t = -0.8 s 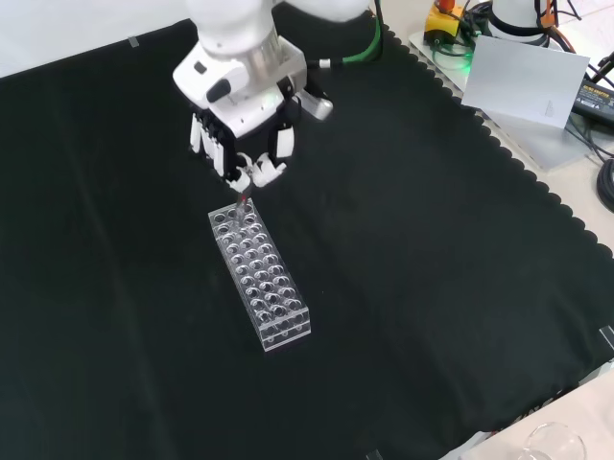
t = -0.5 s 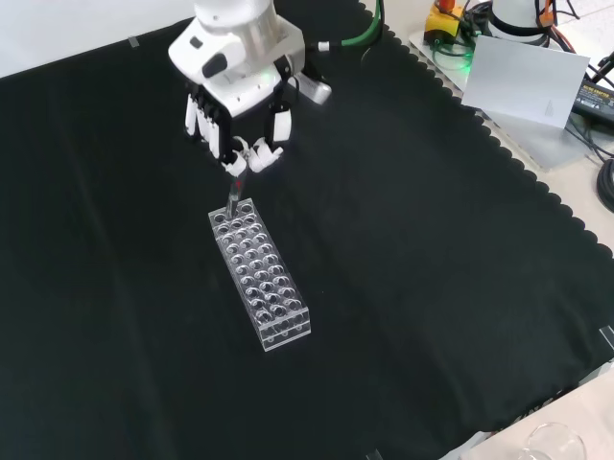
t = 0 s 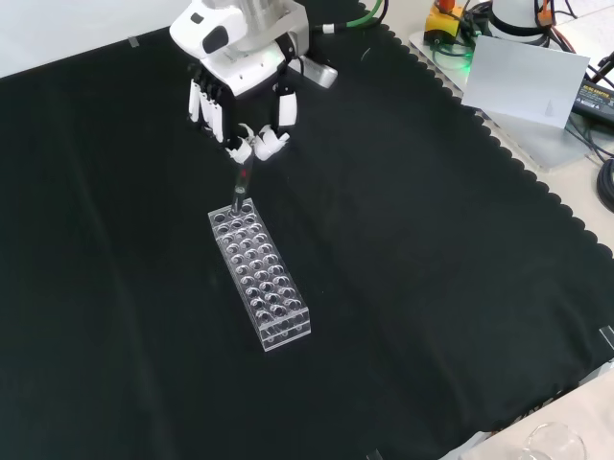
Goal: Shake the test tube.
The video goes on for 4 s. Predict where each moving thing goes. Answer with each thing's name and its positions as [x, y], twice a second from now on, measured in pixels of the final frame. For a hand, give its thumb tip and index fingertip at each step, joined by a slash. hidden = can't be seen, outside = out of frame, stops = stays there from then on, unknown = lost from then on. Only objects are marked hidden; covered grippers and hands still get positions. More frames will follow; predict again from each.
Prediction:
clear test tube with red mark: [243, 176] [273, 192] [248, 164] [217, 118] [202, 101] [235, 163] [269, 208] [249, 178] [236, 161]
white five-fingered robot hand: [261, 149]/[244, 151] [290, 154]/[272, 158] [265, 133]/[248, 137] [234, 94]/[216, 95] [220, 76]/[201, 76] [254, 132]/[235, 134] [289, 172]/[271, 176] [267, 149]/[249, 153] [252, 133]/[234, 137]

